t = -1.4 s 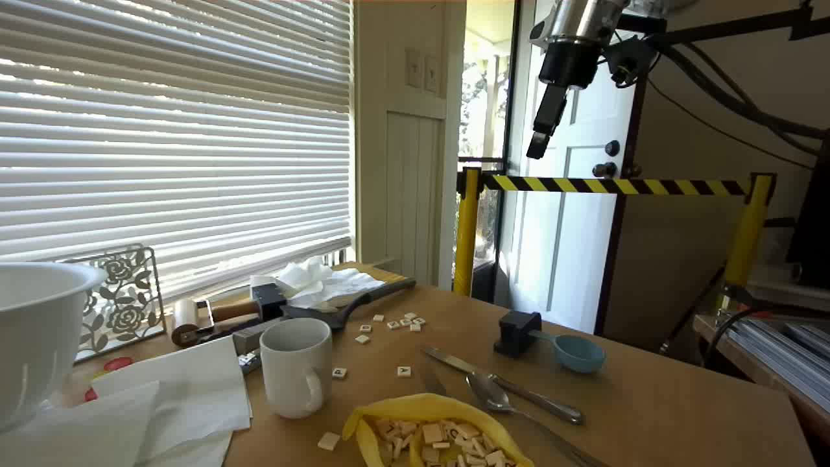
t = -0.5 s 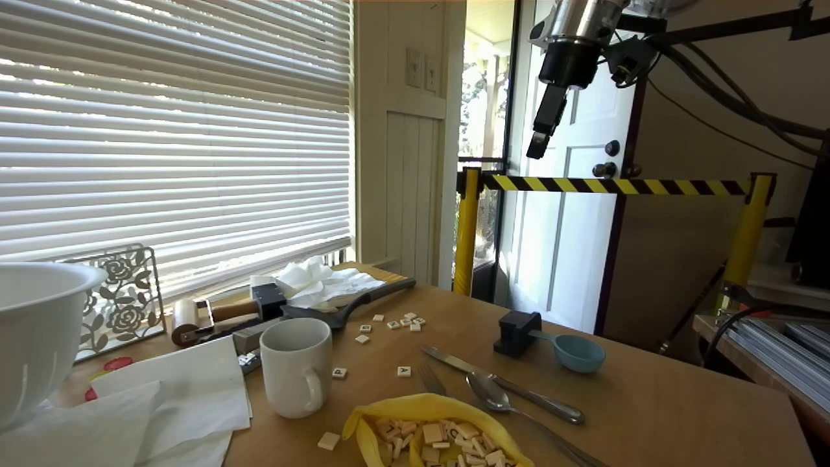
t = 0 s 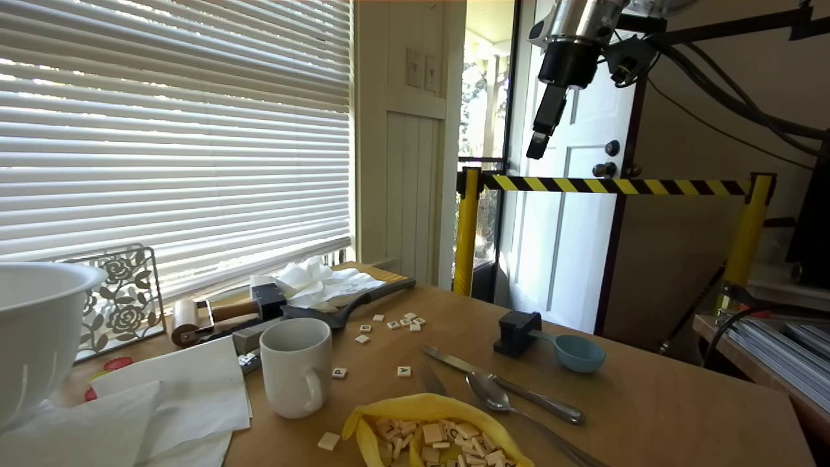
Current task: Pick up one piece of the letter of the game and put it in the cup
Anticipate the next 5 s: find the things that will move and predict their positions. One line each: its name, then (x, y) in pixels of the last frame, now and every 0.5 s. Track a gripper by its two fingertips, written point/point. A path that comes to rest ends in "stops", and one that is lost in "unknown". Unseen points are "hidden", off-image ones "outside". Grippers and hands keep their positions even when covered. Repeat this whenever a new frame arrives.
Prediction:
gripper: (535, 157)/(531, 159) (503, 164)/(504, 172) (474, 183)/(474, 194) (467, 197)/(461, 206) (422, 229)/(406, 242) (403, 264)/(383, 280) (400, 267)/(379, 283) (405, 291)/(378, 307) (403, 302)/(367, 312) (409, 314)/(372, 323) (409, 316)/(371, 326)

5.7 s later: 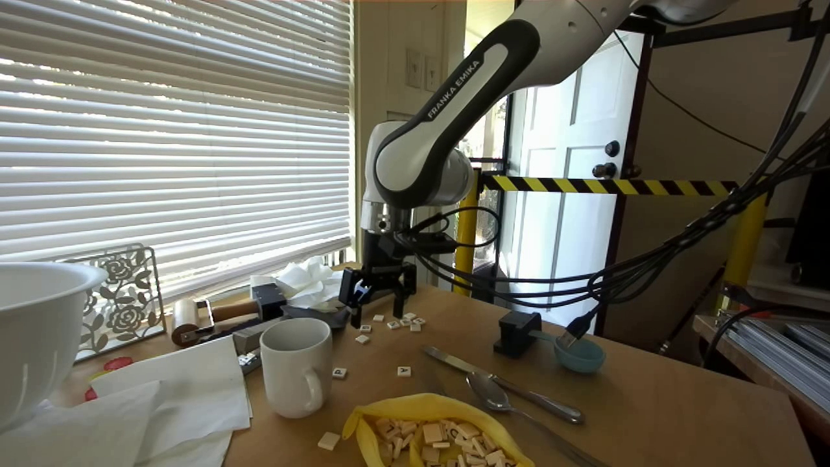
gripper: (397, 318)/(358, 327) (398, 321)/(359, 328) (400, 321)/(360, 327) (405, 318)/(367, 323) (406, 315)/(368, 321) (413, 316)/(377, 323) (395, 323)/(377, 327) (398, 318)/(380, 322) (398, 320)/(387, 322) stops

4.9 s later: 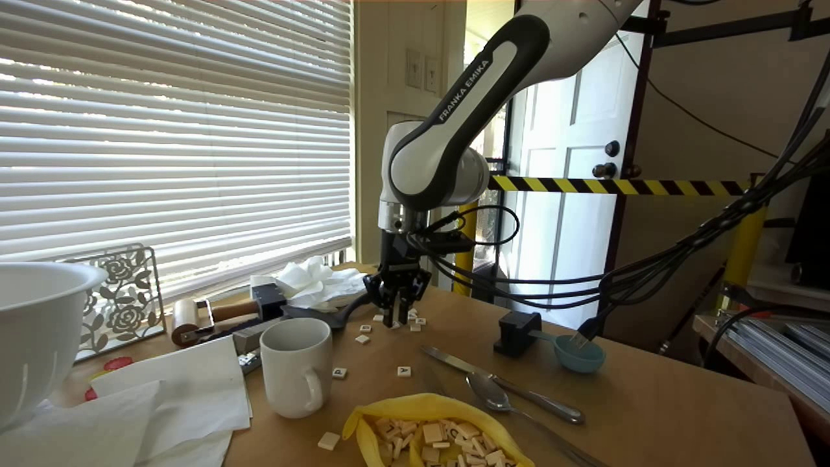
gripper: (403, 323)/(389, 326) (404, 325)/(390, 329) (401, 326)/(392, 329) (399, 308)/(391, 311) (415, 288)/(410, 292) (385, 266)/(384, 271) (314, 246)/(312, 250) (313, 298)/(312, 303) (303, 321)/(302, 328) (301, 299)/(295, 318) (299, 268)/(287, 290)

